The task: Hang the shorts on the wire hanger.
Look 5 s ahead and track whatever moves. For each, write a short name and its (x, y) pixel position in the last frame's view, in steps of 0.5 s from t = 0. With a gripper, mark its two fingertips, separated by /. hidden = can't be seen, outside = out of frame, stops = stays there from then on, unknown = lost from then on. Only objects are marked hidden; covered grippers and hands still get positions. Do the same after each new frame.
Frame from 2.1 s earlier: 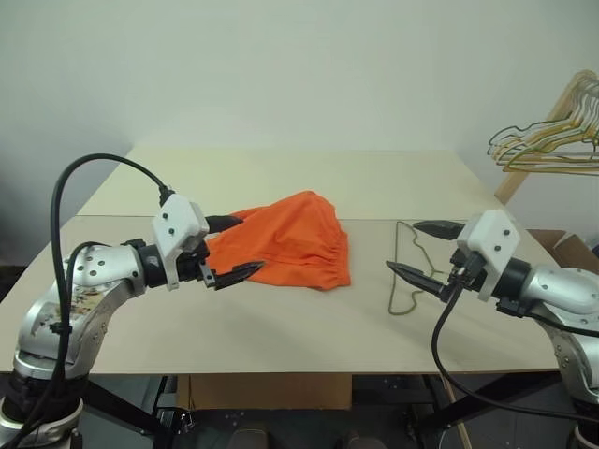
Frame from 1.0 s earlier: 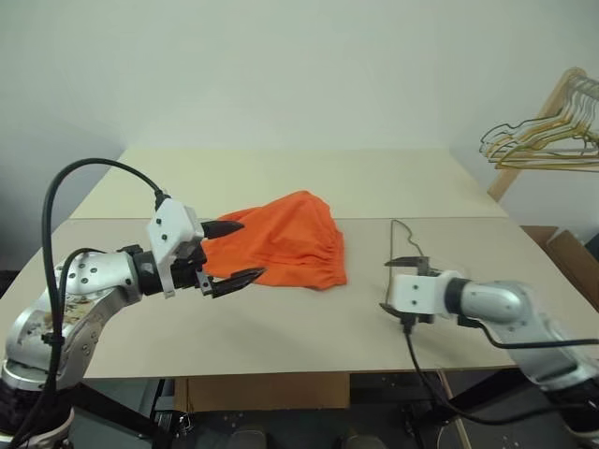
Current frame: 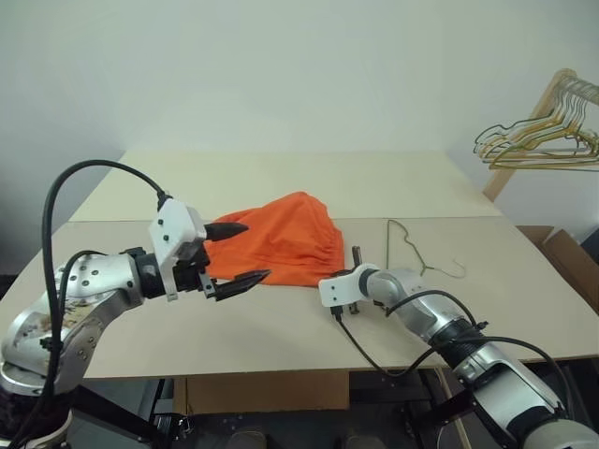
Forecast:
orange shorts: (275, 243) (279, 251) (283, 260) (282, 267) (280, 277) (278, 258) (276, 122) (279, 125) (277, 244) (277, 287) (282, 304)
olive wire hanger: (405, 267) (404, 265) (402, 263) (400, 262) (398, 262) (398, 261) (402, 260) (396, 258) (382, 256) (390, 261) (387, 260)
left gripper: (249, 227)/(271, 271) (236, 252)/(249, 288) (220, 280)/(224, 305) (211, 301)/(212, 312) (198, 317)/(198, 325) (184, 289)/(184, 293) (168, 83)/(169, 86) (185, 90)/(186, 95) (211, 277)/(211, 283) (211, 365)/(209, 373) (215, 372)/(214, 390)
right gripper: (330, 274)/(327, 290) (342, 278)/(340, 289) (357, 282)/(358, 290) (362, 293)/(364, 300) (368, 312)/(370, 319) (374, 291)/(376, 298) (380, 111)/(379, 117) (387, 104)/(387, 109) (363, 261)/(366, 266) (373, 311)/(377, 318) (386, 320)/(389, 332)

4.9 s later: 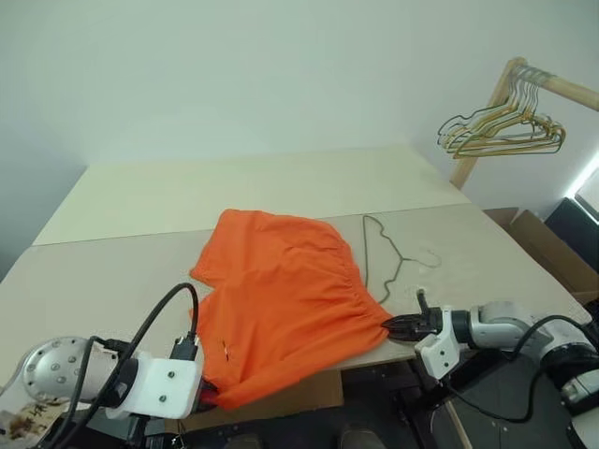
orange shorts: (281, 303) (285, 310) (288, 308) (290, 306) (289, 307) (285, 308) (281, 310) (278, 311) (275, 313) (274, 313) (279, 311)
olive wire hanger: (386, 259) (390, 262) (394, 259) (396, 259) (413, 229) (406, 192) (331, 206) (309, 212) (306, 212) (308, 227) (310, 238)
left gripper: (218, 390)/(216, 402) (205, 297)/(203, 340) (242, 254)/(247, 293) (261, 242)/(268, 280) (259, 234)/(268, 270) (260, 220)/(271, 255) (263, 225)/(271, 262) (266, 234)/(271, 262) (266, 245)/(268, 256) (266, 250)/(267, 254) (259, 254)/(259, 259)
right gripper: (381, 325)/(386, 332) (408, 299)/(404, 333) (392, 291)/(390, 305) (387, 286)/(386, 291) (402, 256)/(400, 261) (407, 218)/(406, 223) (374, 207)/(375, 211) (360, 208)/(361, 211) (358, 208)/(359, 211) (359, 219)/(361, 241) (367, 211)/(367, 258)

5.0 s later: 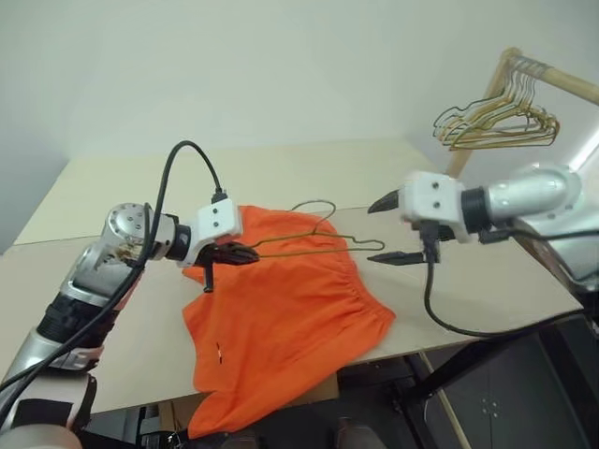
orange shorts: (279, 311) (290, 305) (289, 306) (295, 304) (292, 305) (285, 308) (278, 311) (271, 311) (259, 314) (261, 313) (252, 309)
olive wire hanger: (310, 238) (315, 241) (313, 239) (348, 255) (448, 290) (438, 311) (432, 307) (411, 307) (397, 298) (379, 291) (365, 282)
left gripper: (259, 254)/(259, 259) (263, 257)/(264, 262) (261, 257)/(262, 262) (246, 242)/(243, 281) (276, 250)/(271, 300) (276, 250)/(271, 301) (271, 256)/(267, 307) (271, 256)/(267, 308) (269, 257)/(265, 310) stops
right gripper: (367, 211)/(367, 258) (356, 237)/(354, 271) (357, 256)/(354, 262) (393, 293)/(391, 297) (451, 354)/(451, 358) (443, 371)/(444, 376) (446, 376)/(447, 381) (426, 373)/(427, 378) (418, 360)/(419, 365) (391, 346)/(392, 350) (373, 337)/(373, 340)

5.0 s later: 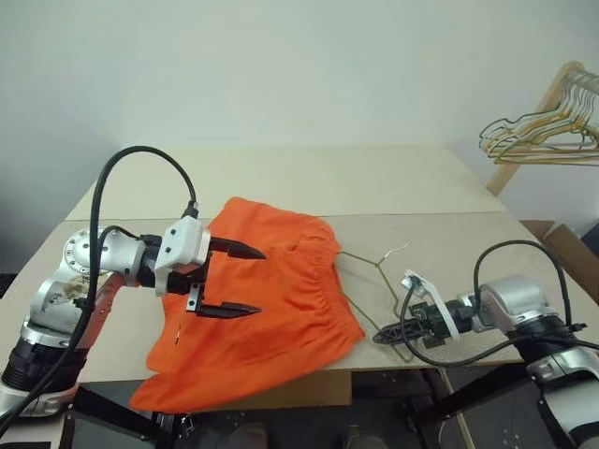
orange shorts: (252, 309) (242, 308) (241, 306) (237, 300) (240, 296) (234, 293) (239, 283) (236, 294) (234, 297) stops
olive wire hanger: (365, 282) (352, 280) (352, 291) (341, 280) (359, 274) (336, 268) (339, 252) (364, 298) (380, 313) (376, 301) (372, 290)
left gripper: (267, 258)/(262, 310) (265, 259)/(260, 311) (263, 265)/(257, 319) (261, 271)/(256, 326) (259, 270)/(254, 326) (259, 267)/(254, 322) stops
right gripper: (373, 337)/(373, 340) (359, 334)/(360, 338) (364, 348)/(365, 352) (347, 328)/(348, 331) (362, 319)/(363, 323) (338, 314)/(339, 318) (336, 299)/(337, 303) (377, 357)/(378, 361) (396, 375)/(397, 378) (388, 359)/(389, 363) (381, 344)/(382, 348)

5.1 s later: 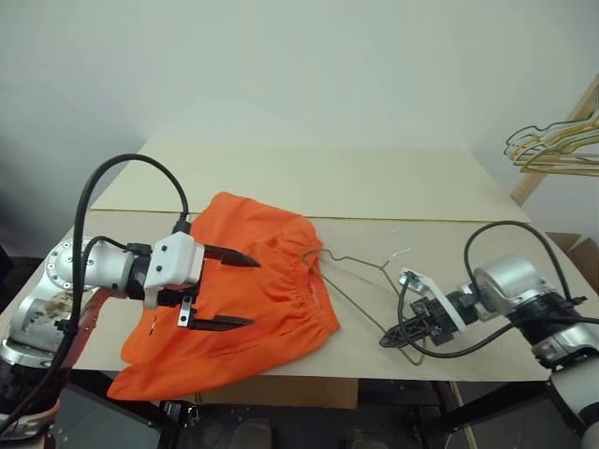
orange shorts: (231, 299) (240, 296) (244, 294) (247, 290) (245, 289) (240, 285) (236, 279) (235, 278) (231, 293) (220, 304) (218, 306)
olive wire hanger: (371, 287) (381, 285) (394, 290) (390, 293) (361, 283) (339, 267) (333, 251) (334, 241) (339, 249) (329, 251) (324, 254)
left gripper: (261, 266)/(256, 321) (253, 257)/(252, 311) (243, 249)/(248, 302) (241, 251)/(247, 303) (244, 252)/(248, 307) (246, 254)/(249, 308) (248, 249)/(250, 303) (249, 232)/(249, 285) (248, 181)/(242, 235) (271, 201)/(250, 246) (276, 230)/(254, 263)
right gripper: (379, 341)/(380, 345) (389, 335)/(390, 339) (402, 343)/(402, 347) (396, 345)/(397, 349) (363, 331)/(364, 335) (335, 314)/(336, 317) (326, 299)/(327, 302) (328, 287)/(329, 290) (350, 294)/(351, 297) (353, 300)/(354, 304) (356, 300)/(357, 304)

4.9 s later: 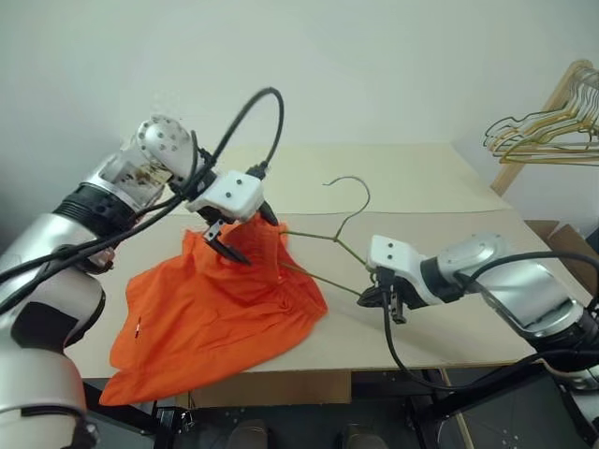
orange shorts: (218, 306) (215, 309) (215, 308) (214, 308) (213, 310) (219, 306) (220, 305) (227, 306) (269, 315) (285, 320) (288, 319)
olive wire hanger: (326, 254) (319, 258) (312, 242) (306, 227) (303, 249) (314, 223) (316, 216) (313, 214) (307, 216) (299, 236) (291, 243)
left gripper: (279, 224)/(252, 264) (265, 254)/(263, 258) (262, 249)/(260, 253) (259, 244)/(257, 248) (257, 246)/(255, 249) (265, 230)/(263, 233) (265, 224)/(264, 228) (264, 225)/(262, 229) (258, 237)/(256, 240) (253, 251)/(251, 254) (247, 255)/(245, 259)
right gripper: (357, 300)/(358, 304) (356, 300)/(356, 304) (388, 264)/(377, 279) (420, 228)/(398, 254) (430, 240)/(410, 263) (350, 290)/(330, 308) (314, 302)/(299, 312) (307, 297)/(306, 300) (361, 286)/(361, 290) (375, 284)/(375, 288) (378, 285)/(378, 289)

